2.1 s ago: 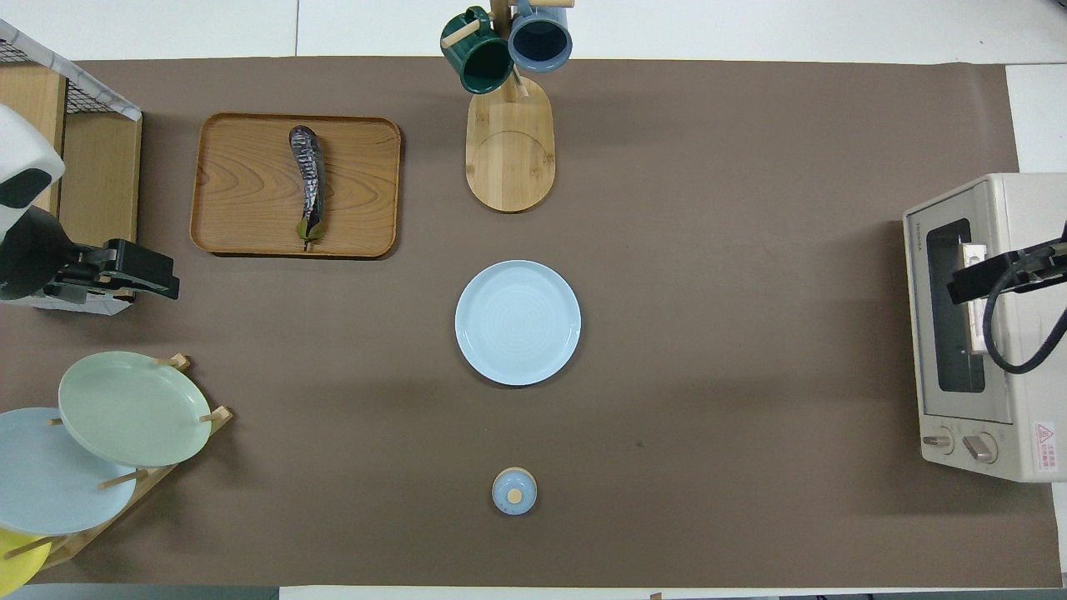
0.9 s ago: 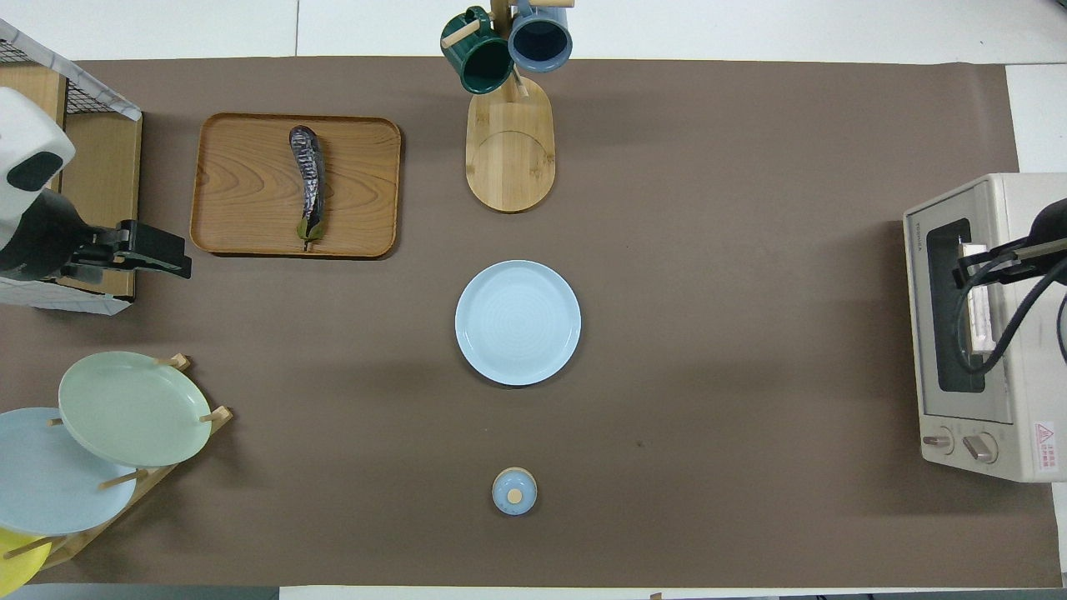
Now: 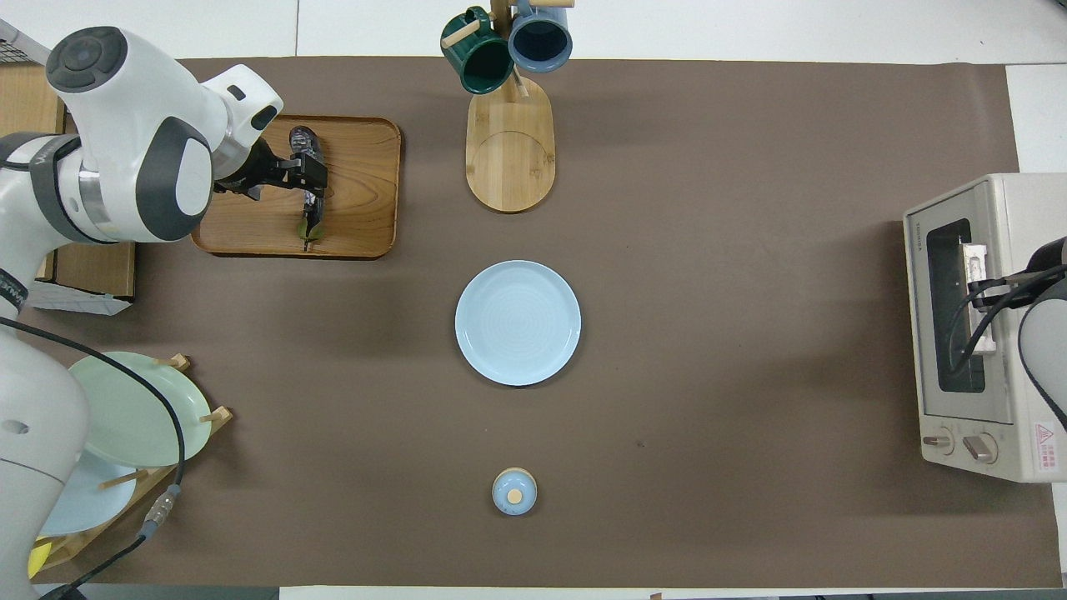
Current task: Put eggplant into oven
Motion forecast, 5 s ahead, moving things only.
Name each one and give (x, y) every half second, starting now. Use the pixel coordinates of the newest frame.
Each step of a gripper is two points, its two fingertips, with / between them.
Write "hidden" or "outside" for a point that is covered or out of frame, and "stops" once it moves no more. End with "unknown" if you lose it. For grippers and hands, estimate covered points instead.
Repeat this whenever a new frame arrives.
dark purple eggplant: (310, 185) (310, 185) (313, 184) (316, 185) (363, 222) (486, 308) (523, 333) (526, 334) hidden hidden hidden
toaster oven door: (957, 303) (957, 303) (927, 304) (892, 306) (872, 310) (865, 313) stops
robot's left gripper: (314, 188)/(255, 191) (338, 179)/(282, 180) (344, 193)/(300, 194) (327, 187)/(312, 188) (370, 224)/(353, 227) (499, 305)/(482, 308) (549, 351)/(533, 353) (544, 341)/(518, 345) (446, 277)/(382, 285) (291, 237)/(218, 245) (234, 273)/(151, 279)
robot's right gripper: (985, 301)/(985, 301) (972, 307)/(972, 307) (913, 308)/(912, 308) (839, 311)/(839, 311) (806, 311)/(805, 311) (785, 303)/(784, 303) (756, 285)/(756, 285) (724, 293)/(717, 294) (682, 291)/(673, 292) (562, 301)/(538, 306) (480, 321)/(446, 328)

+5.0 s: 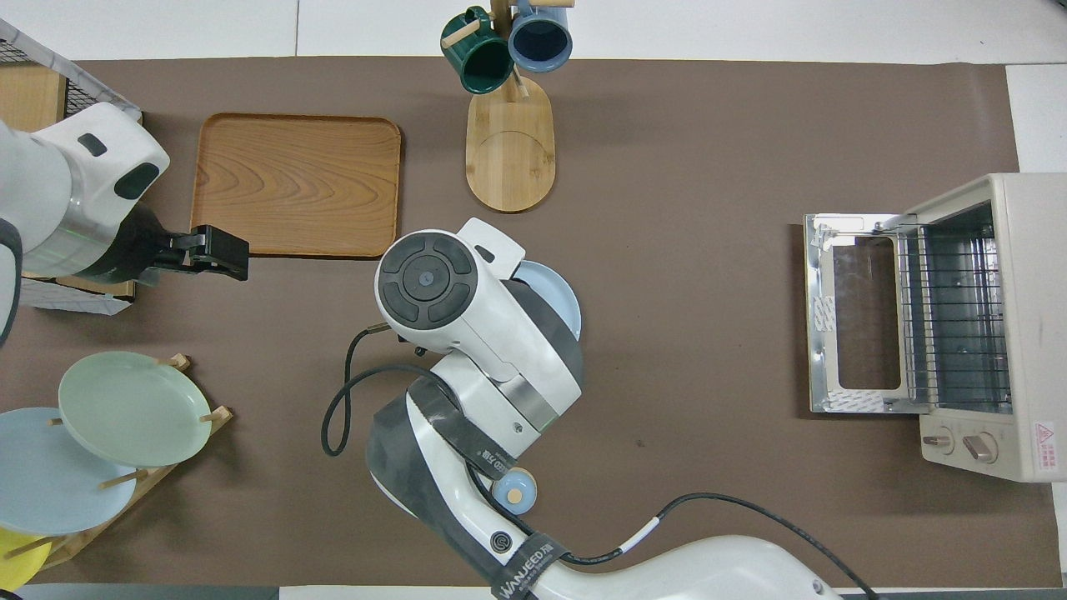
dark purple eggplant: hidden (527, 332) (527, 332) (524, 339) (583, 337) (714, 310) hidden hidden hidden hidden hidden
light blue plate: (517, 322) (517, 322) (517, 322) (518, 329) (564, 330) (708, 305) (870, 300) (919, 300) (935, 305) (932, 303) hidden
robot's left gripper: (237, 268)/(154, 274) (223, 291)/(137, 297) (214, 289)/(127, 296) (215, 290)/(129, 296) (215, 289)/(128, 296) (208, 288)/(121, 296) (202, 287)/(116, 296) stops
robot's right gripper: (481, 321)/(447, 328) (472, 351)/(442, 359) (481, 360)/(454, 370) (481, 369)/(467, 374) (507, 352)/(506, 353) (640, 326)/(638, 326) (812, 328)/(810, 329) (875, 333)/(874, 334) (889, 340)/(888, 341) (903, 334)/(883, 345) (781, 318)/(781, 318)

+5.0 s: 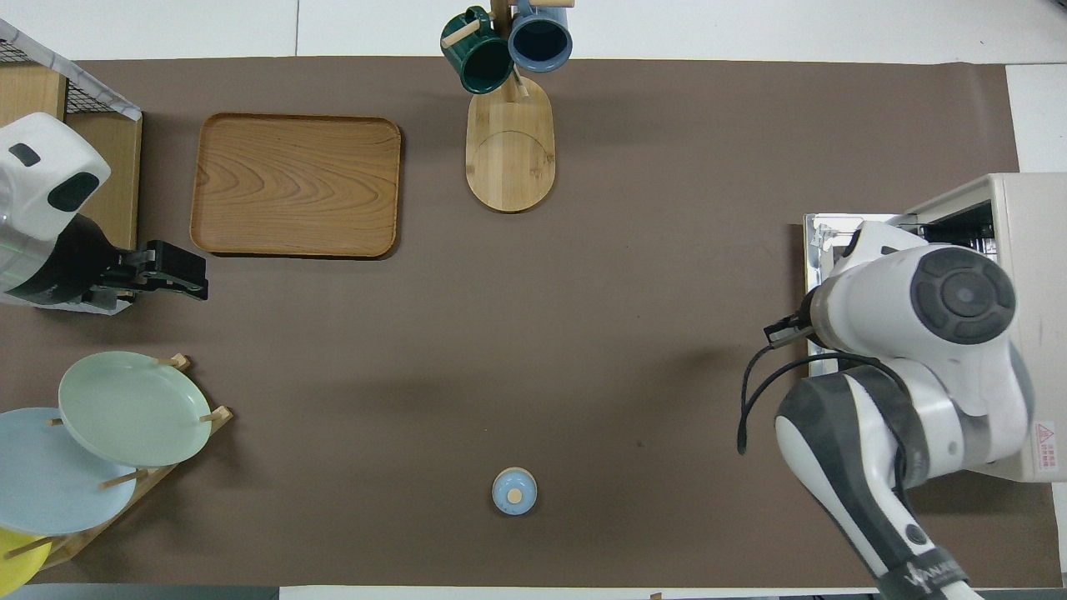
light blue plate: hidden (950, 303) (950, 303) (953, 303) (960, 303) hidden hidden (984, 303) stops
toaster oven door: (864, 313) (864, 313) (864, 313) (865, 312) (884, 308) (940, 303) (957, 303) stops
robot's right gripper: (793, 320)/(792, 320) (777, 315)/(777, 315) (788, 317)/(787, 317) (796, 316)/(796, 316) (837, 298)/(836, 298) (946, 288)/(946, 288) (981, 318)/(980, 319) (942, 293)/(930, 299) (961, 275)/(900, 296) (977, 274)/(897, 295) (988, 270)/(906, 288)

